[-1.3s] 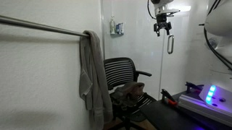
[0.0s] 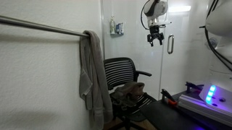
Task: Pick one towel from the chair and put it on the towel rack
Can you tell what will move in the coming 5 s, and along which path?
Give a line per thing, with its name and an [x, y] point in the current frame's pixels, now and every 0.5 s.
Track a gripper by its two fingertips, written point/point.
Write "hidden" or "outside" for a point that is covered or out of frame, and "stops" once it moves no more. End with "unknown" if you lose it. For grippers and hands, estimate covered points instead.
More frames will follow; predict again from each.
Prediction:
gripper: [161, 45]/[153, 47] [158, 48]/[150, 51] [158, 50]/[150, 52] [158, 62]/[150, 66] [154, 62]/[147, 67] [156, 72]/[148, 76] [151, 75]/[144, 80] [150, 77]/[143, 80] [146, 80]/[138, 83] [143, 81]/[135, 82] [144, 84]/[136, 85]

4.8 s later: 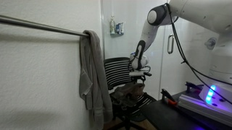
brown towel: [132, 91] [132, 92] [133, 91] [134, 88] [136, 81] [136, 72] [130, 66] [121, 57] [113, 38] [110, 37] [102, 28]
gripper: [143, 84]/[135, 84] [143, 85]/[136, 85] [140, 87]/[138, 86] [141, 83]/[140, 83] [141, 65]/[141, 65] [137, 49]/[137, 49] [135, 49]/[135, 49] [122, 36]/[121, 36] [112, 13]/[111, 13] [109, 12]/[109, 12] outside

